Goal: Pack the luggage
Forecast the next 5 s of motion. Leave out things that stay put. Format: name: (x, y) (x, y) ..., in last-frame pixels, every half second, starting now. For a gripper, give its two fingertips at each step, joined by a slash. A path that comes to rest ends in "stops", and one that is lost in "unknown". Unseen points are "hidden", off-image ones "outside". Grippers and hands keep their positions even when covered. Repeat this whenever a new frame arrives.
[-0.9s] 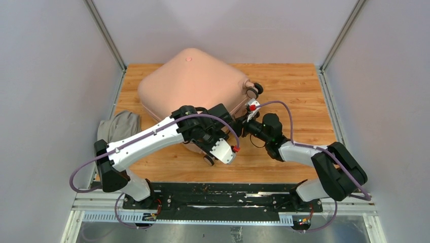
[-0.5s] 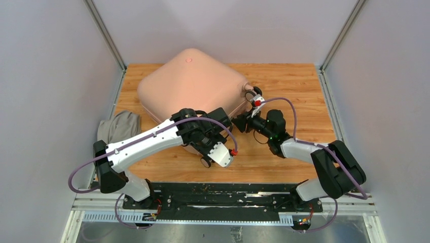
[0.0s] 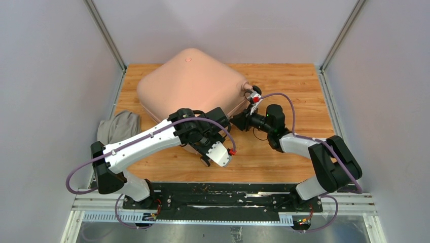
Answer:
pink hard-shell suitcase: (194, 99) (194, 99) (194, 100) (195, 101) (197, 101) (196, 100) (195, 99) (194, 102) (196, 107) (196, 107) (205, 108)
robot's left gripper: (206, 133)/(199, 141) (206, 133)/(199, 141) (204, 132)/(197, 141) (210, 131)/(203, 140) (225, 121)/(222, 131) (234, 112)/(234, 123) (242, 104)/(245, 115) (240, 112)/(244, 131) (202, 63)/(215, 81) (123, 86)/(143, 92) (132, 96)/(151, 99)
robot's right gripper: (229, 120)/(232, 117) (229, 119)/(229, 119) (226, 122)/(226, 122) (214, 137)/(214, 137) (217, 141)/(217, 141) (218, 138)/(218, 138) (215, 138)/(215, 138) (224, 142)/(236, 132) (251, 130)/(270, 128) (271, 113)/(290, 118) (293, 127)/(312, 134)

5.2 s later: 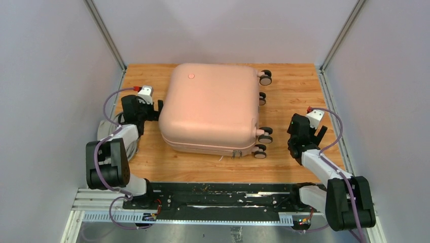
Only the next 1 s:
pink hard-shell suitcase: (213, 109) (222, 111) (222, 111)
robot's left gripper: (149, 108)/(166, 111) (156, 111)/(173, 116) (153, 117)/(171, 121)

